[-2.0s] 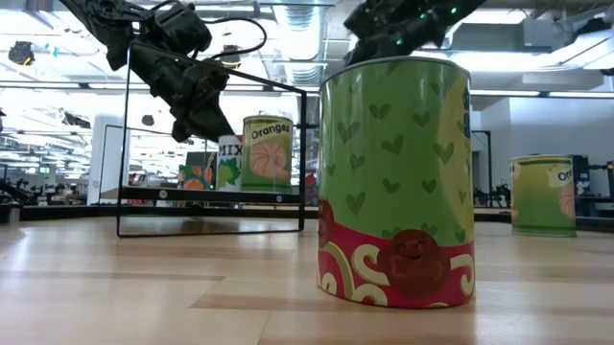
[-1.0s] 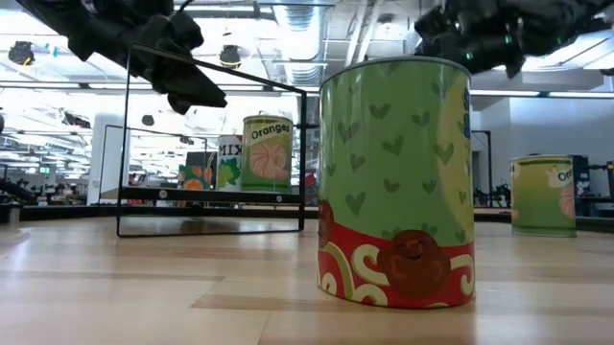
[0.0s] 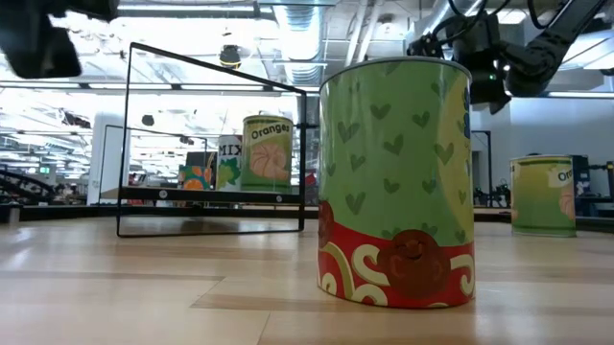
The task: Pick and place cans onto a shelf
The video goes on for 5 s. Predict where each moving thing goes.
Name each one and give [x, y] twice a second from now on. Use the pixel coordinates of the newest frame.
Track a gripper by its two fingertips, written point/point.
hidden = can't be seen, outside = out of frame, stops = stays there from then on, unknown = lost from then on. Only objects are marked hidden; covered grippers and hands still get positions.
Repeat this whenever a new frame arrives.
green oranges can: hidden hidden hidden [1, 107] [95, 14] [184, 26] [205, 105] [214, 146] [215, 155] [216, 158] [215, 161]
robot's left gripper: [35, 76]/[25, 58] outside outside outside outside [163, 4]/[163, 4] [189, 90]/[189, 90] [199, 128]/[199, 128] [202, 135]/[202, 135] [206, 135]/[206, 135] [206, 142]/[206, 142]

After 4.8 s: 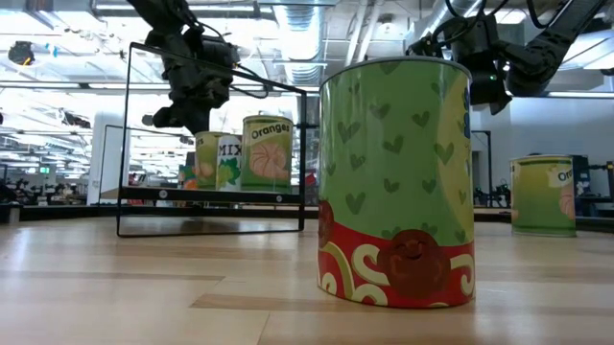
robot's left gripper: [203, 142]/[203, 142] [207, 142]/[210, 140] [196, 131]/[197, 130] [195, 148]/[195, 148] [195, 171]/[195, 171] [201, 171]/[201, 171] [199, 171]/[199, 171] [204, 151]/[206, 152] [203, 153]/[206, 157] [235, 119]/[235, 119] [245, 123]/[245, 123]
robot's right gripper: [360, 102]/[360, 102] [360, 102]/[360, 102] [360, 102]/[360, 103] [360, 102]/[360, 102] [360, 102]/[360, 102] [360, 102]/[360, 102] [360, 102]/[360, 103] [360, 102]/[360, 103] [360, 103]/[360, 104] [362, 109]/[362, 109] [354, 142]/[354, 143]

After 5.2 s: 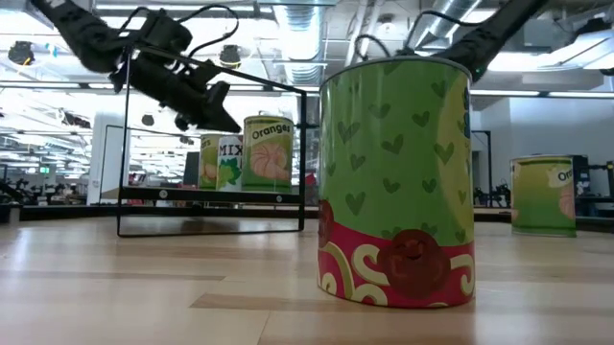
robot's right gripper: [364, 175]/[368, 175] [380, 197]/[388, 196] [442, 160]/[445, 158] [525, 177]/[523, 174] [575, 193]/[559, 185] [532, 184]/[521, 176] [561, 174]/[561, 174] [547, 195]/[548, 194] [528, 186]/[528, 185] [517, 183]/[510, 177] [531, 188]/[529, 185]

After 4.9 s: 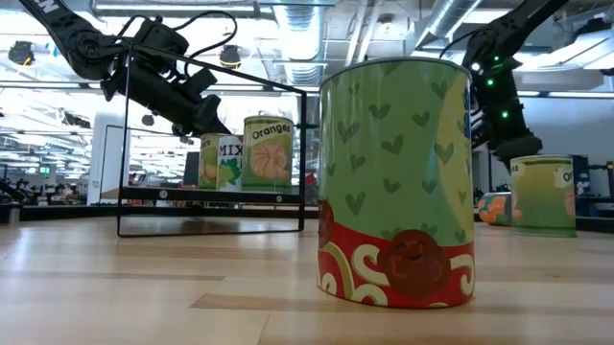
small teal and orange can: [497, 209] [487, 208] stops
robot's left gripper: [234, 142]/[234, 142] [234, 142]/[234, 142] [233, 142]/[233, 142] [233, 143]/[233, 143] [233, 143]/[233, 143] [233, 143]/[233, 143] [233, 143]/[233, 143] [234, 142]/[234, 142] [235, 137]/[235, 137] [237, 110]/[237, 110] [231, 112]/[231, 112]
robot's right gripper: [528, 188]/[523, 184] [507, 194]/[507, 194] [469, 175]/[470, 174] [483, 194]/[475, 183] [481, 193]/[476, 185] [488, 200]/[479, 190] [480, 194]/[478, 192] [467, 187]/[467, 187] [474, 182]/[472, 179] [482, 195]/[479, 185] [481, 196]/[479, 187]

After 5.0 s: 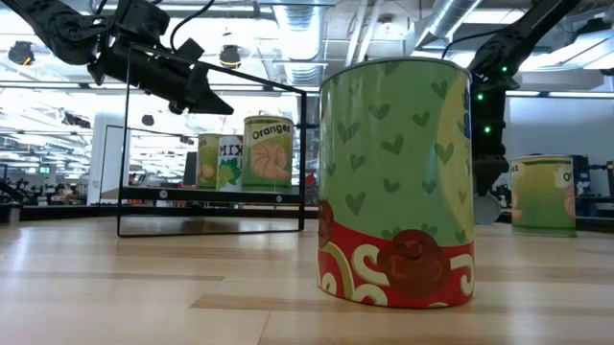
small teal and orange can: [484, 208] [485, 208] [488, 208] [490, 206] hidden [316, 124] [291, 130] [284, 134] [281, 133] stops
robot's left gripper: [231, 112]/[231, 112] [231, 112]/[231, 112] [230, 113]/[230, 113] [230, 114]/[230, 114] [230, 114]/[230, 114] [228, 112]/[228, 112] [231, 94]/[232, 94] [264, 103]/[265, 109] [274, 117]/[273, 125] [271, 125]/[270, 130] [270, 129]/[270, 130]
robot's right gripper: [481, 196]/[479, 187] [486, 207]/[482, 194] [480, 201]/[478, 197] [474, 193]/[474, 193] [396, 171]/[396, 171] [314, 118]/[314, 118] [282, 124]/[282, 124] [283, 130]/[283, 130] [281, 130]/[282, 130] [278, 126]/[278, 126] [275, 121]/[275, 121]

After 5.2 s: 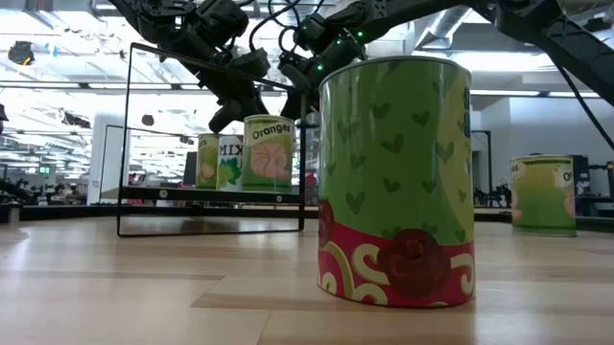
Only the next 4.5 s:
small teal and orange can: [278, 130] [277, 130] [270, 126] [236, 117] [191, 149] [193, 172] stops
robot's left gripper: [270, 129]/[270, 129] [266, 133]/[266, 133] [266, 126]/[266, 126] [228, 102]/[228, 102] [196, 140]/[196, 140] [197, 159]/[197, 159] [200, 160]/[200, 160] [199, 160]/[201, 159] [192, 128]/[193, 128] [194, 101]/[194, 101]
robot's right gripper: [274, 121]/[274, 121] [271, 113]/[276, 118] [281, 92]/[286, 95] [304, 81]/[304, 82] [308, 100]/[308, 100] [310, 92]/[311, 92] [309, 92]/[310, 92] [309, 92]/[310, 92] [317, 86]/[317, 86] [350, 108]/[350, 108]

